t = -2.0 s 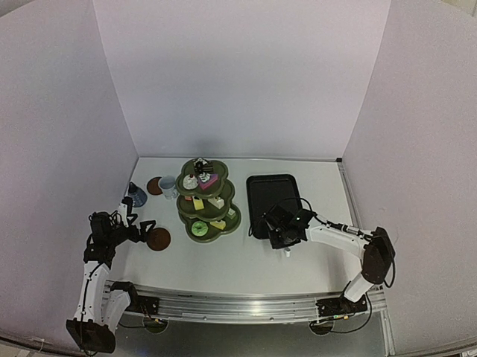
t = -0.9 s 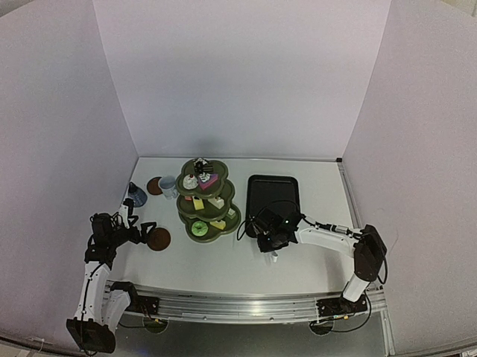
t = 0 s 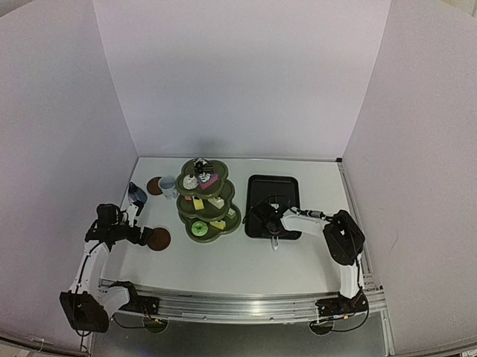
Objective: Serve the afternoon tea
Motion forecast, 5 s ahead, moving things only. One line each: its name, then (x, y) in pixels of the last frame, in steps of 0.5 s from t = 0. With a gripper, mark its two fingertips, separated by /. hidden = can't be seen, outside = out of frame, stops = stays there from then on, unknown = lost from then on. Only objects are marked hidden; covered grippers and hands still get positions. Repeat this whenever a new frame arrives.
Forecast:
brown wooden coaster: (158, 239) (158, 239) (158, 239) (159, 239) (169, 245) (208, 257) (227, 260) (232, 260) stops
left gripper: (154, 230)/(145, 245) (150, 229)/(144, 241) (159, 233)/(153, 246) (168, 238)/(162, 252) (177, 245)/(170, 258) (213, 258)/(208, 271) (231, 261)/(227, 274) (234, 259)/(226, 277) (206, 249)/(199, 270) (162, 211)/(163, 230) (153, 194)/(156, 210)
right gripper: (265, 223)/(278, 222) (266, 221)/(282, 220) (265, 218)/(283, 218) (265, 217)/(285, 217) (270, 217)/(288, 217) (278, 221)/(292, 223) (281, 224)/(294, 229) (281, 225)/(294, 229) (274, 225)/(288, 228) (280, 213)/(292, 216) (278, 213)/(291, 216)

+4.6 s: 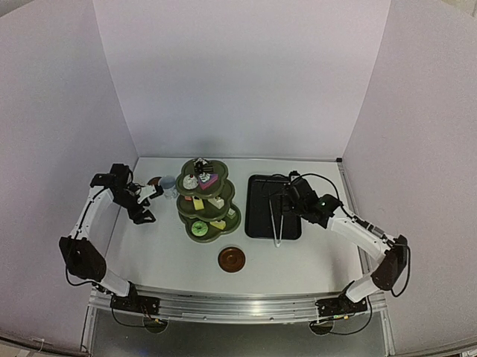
brown wooden coaster: (157, 186) (157, 186) (156, 186) (156, 186) (156, 187) (157, 191) (158, 199) (159, 219) (165, 242) (177, 254) (184, 257)
left gripper: (153, 202)/(156, 220) (153, 192)/(156, 208) (154, 187)/(157, 200) (156, 188)/(159, 199) (158, 189)/(160, 199) (156, 195)/(159, 206) (155, 204)/(158, 216) (154, 224)/(156, 237) (161, 247)/(160, 262) (173, 259)/(172, 275) (181, 261)/(180, 277)
right gripper: (282, 210)/(294, 213) (277, 214)/(290, 216) (274, 217)/(287, 218) (273, 217)/(287, 218) (272, 217)/(286, 218) (273, 217)/(287, 218) (278, 214)/(290, 216) (282, 212)/(294, 215) (285, 211)/(295, 217) (288, 211)/(296, 220) (290, 211)/(297, 222)

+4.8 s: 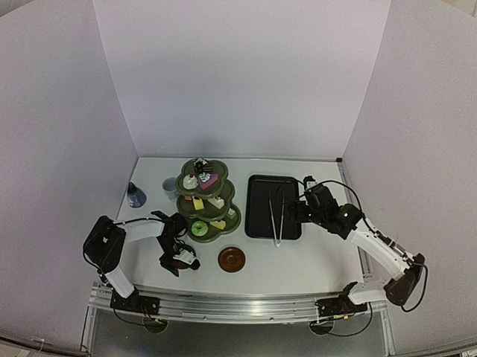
dark blue ceramic jug: (136, 196) (136, 196) (136, 196) (136, 196) (136, 196) (136, 196) (136, 196) (136, 196) (136, 196) (135, 202) (134, 209)
left gripper: (180, 261)/(178, 277) (183, 261)/(182, 277) (188, 260)/(186, 275) (193, 252)/(188, 269) (177, 231)/(174, 249) (150, 203)/(146, 216) (137, 185)/(130, 193) (134, 182)/(127, 187) (133, 188)/(130, 190) (132, 194)/(129, 197) (130, 200)/(127, 203)
right gripper: (290, 211)/(297, 222) (290, 212)/(297, 222) (291, 212)/(298, 223) (292, 213)/(299, 224) (293, 212)/(300, 224) (292, 212)/(299, 224) (291, 213)/(297, 224) (291, 214)/(297, 225) (291, 214)/(297, 225) (272, 219)/(279, 232) (252, 225)/(260, 240)

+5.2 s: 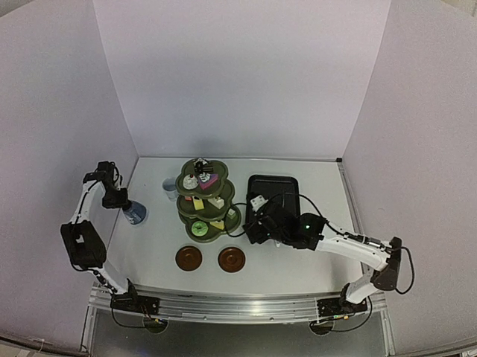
dark blue ceramic jug: (133, 212) (141, 219) (145, 224) (147, 230) (150, 233) (171, 237) (198, 240) (227, 246) (229, 245) (231, 254) (231, 256)
left gripper: (129, 203)/(127, 206) (137, 212)/(135, 215) (140, 218)/(138, 222) (142, 223)/(140, 227) (145, 227)/(143, 231) (146, 217)/(142, 226) (147, 207)/(140, 219) (142, 205)/(139, 209) (147, 208)/(140, 219) stops
right gripper: (244, 227)/(252, 243) (177, 236)/(171, 257) (161, 238)/(151, 255) (158, 238)/(146, 249) (159, 238)/(151, 243) (180, 237)/(176, 241) (207, 235)/(206, 240) (237, 240)/(236, 245) (240, 241)/(240, 245) (241, 249)/(241, 254) (241, 251)/(241, 257)

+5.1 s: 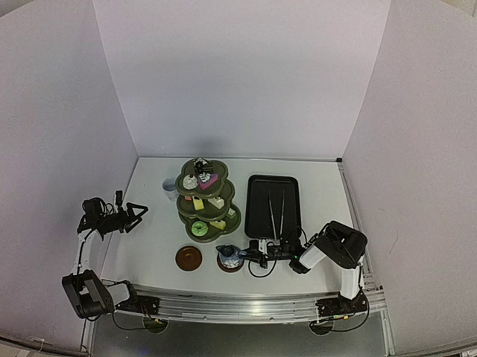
light blue mug: (172, 189) (172, 189) (172, 189) (172, 189) (172, 189) (172, 189) (172, 189) (172, 189) (172, 189) (172, 188) (162, 205)
left gripper: (148, 208)/(142, 219) (147, 206)/(142, 217) (147, 205)/(141, 216) (147, 205)/(141, 216) (147, 205)/(141, 216) (146, 206)/(139, 217) (151, 186)/(148, 196) (164, 171)/(164, 181) (168, 175)/(167, 182) (168, 179)/(166, 184) (156, 198)/(154, 201)
right gripper: (241, 251)/(241, 257) (239, 250)/(239, 255) (240, 251)/(240, 258) (241, 249)/(241, 259) (243, 247)/(242, 257) (244, 241)/(243, 255) (252, 231)/(256, 246) (265, 226)/(274, 241) (274, 227)/(281, 242) (274, 227)/(283, 242) (267, 227)/(279, 242)

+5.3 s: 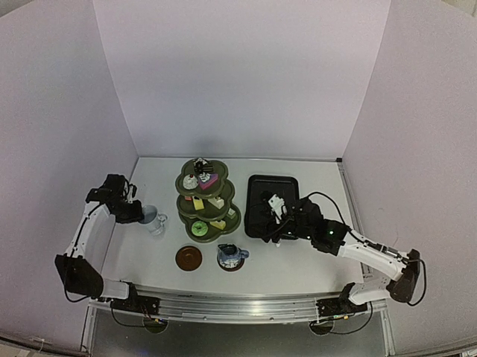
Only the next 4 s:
light blue mug: (152, 220) (171, 236) (186, 250) stops
left gripper: (144, 215)/(142, 219) (164, 230)/(162, 234) (180, 243)/(178, 248) (181, 246)/(180, 251) (182, 246)/(181, 251) (183, 245)/(180, 252) (175, 227)/(172, 237) (155, 210)/(155, 224) (139, 208)/(144, 225)
right gripper: (251, 228)/(265, 241) (251, 230)/(264, 246) (252, 231)/(264, 249) (254, 231)/(267, 250) (256, 231)/(268, 250) (257, 231)/(269, 250) (277, 217)/(286, 234) (307, 210)/(311, 226) (323, 216)/(324, 234)

